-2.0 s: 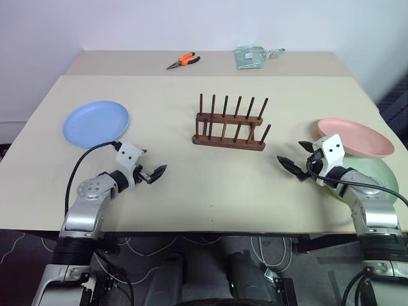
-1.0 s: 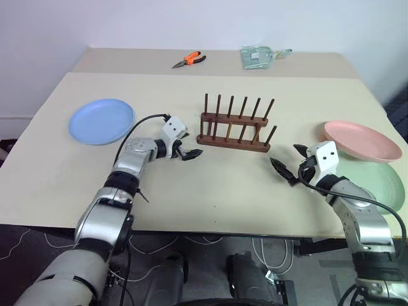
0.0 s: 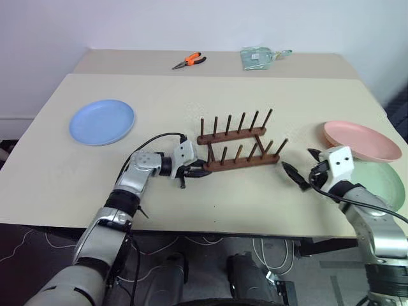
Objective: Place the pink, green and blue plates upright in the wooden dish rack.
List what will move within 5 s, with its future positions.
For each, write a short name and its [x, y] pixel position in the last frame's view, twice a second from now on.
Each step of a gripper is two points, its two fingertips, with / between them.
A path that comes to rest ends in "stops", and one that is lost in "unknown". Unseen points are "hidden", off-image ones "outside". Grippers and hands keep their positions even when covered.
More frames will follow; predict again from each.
wooden dish rack: [238, 145] [231, 150] [239, 147] [240, 136] [240, 129] [241, 128] [243, 128] [245, 129] [241, 128] stops
pink plate: [363, 142] [354, 137] [367, 146] [362, 144] [361, 143] [363, 142] [349, 109] [308, 65] [292, 92] [282, 109] [278, 109]
green plate: [366, 184] [357, 177] [368, 185] [365, 183] [364, 182] [365, 182] [368, 183] [371, 185] [366, 182] [366, 182] [368, 173]
blue plate: [102, 122] [96, 126] [111, 122] [107, 124] [105, 125] [103, 124] [106, 123] [108, 121] [104, 122] stops
left gripper: [212, 171]/[208, 163] [191, 184]/[184, 159] [213, 181]/[208, 170] [213, 162]/[206, 153] [216, 153]/[210, 145] [237, 159]/[231, 149] [222, 151]/[216, 142] [200, 131]/[192, 123] [207, 136]/[199, 127] [221, 146]/[214, 135] [220, 146]/[213, 136]
right gripper: [281, 161]/[307, 149] [286, 177]/[298, 169] [261, 171]/[268, 168] [265, 165]/[278, 160] [290, 161]/[311, 148] [354, 157]/[363, 137] [342, 128]/[350, 123] [297, 81]/[307, 79] [286, 97]/[298, 96] [287, 118]/[307, 116] [323, 171]/[344, 157]

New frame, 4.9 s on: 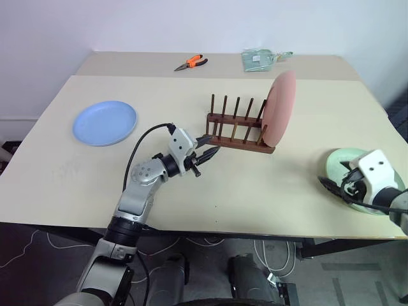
green plate: [366, 182] [376, 139] [316, 73] [259, 69] [248, 96] [247, 103] [247, 103] [248, 103] [246, 103] [242, 102] [243, 102]
blue plate: [105, 123] [103, 124] [104, 123] [104, 122] [103, 122] [103, 122] [103, 122] [108, 120] [141, 102] [174, 93] [168, 98]
left gripper: [221, 147]/[214, 136] [217, 145]/[211, 135] [198, 134]/[190, 125] [189, 128]/[180, 120] [195, 132]/[186, 124] [189, 131]/[177, 122] [130, 132]/[118, 131] [95, 135]/[85, 138] [115, 111]/[109, 113] [139, 98]/[136, 100] [124, 83]/[113, 88]
right gripper: [317, 177]/[340, 162] [347, 147]/[358, 138] [309, 64]/[318, 63] [258, 50]/[266, 52] [243, 73]/[256, 77] [244, 66]/[269, 61] [217, 90]/[244, 61] [196, 116]/[219, 79] [183, 144]/[194, 108] [161, 150]/[160, 119] [165, 139]/[162, 132]

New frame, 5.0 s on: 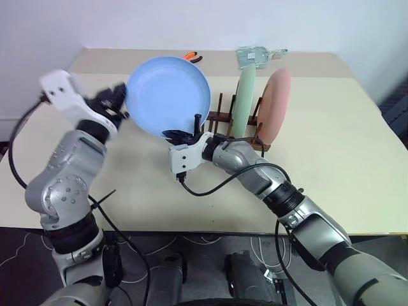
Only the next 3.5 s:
blue plate: [168, 98] [177, 40] [203, 66] [211, 70] [216, 91] [215, 99] [215, 99] [218, 99]
left gripper: [124, 83]/[113, 88] [103, 128]/[86, 128] [152, 141]/[139, 135] [164, 145]/[152, 137] [166, 147]/[154, 139] [169, 148]/[157, 140] [166, 144]/[154, 136] [145, 149]/[133, 143]
right gripper: [165, 139]/[162, 132] [157, 57]/[175, 57] [191, 66]/[205, 68] [204, 56]/[213, 59] [212, 69]/[220, 72] [209, 66]/[219, 70] [225, 22]/[246, 16] [287, 123]/[305, 114]

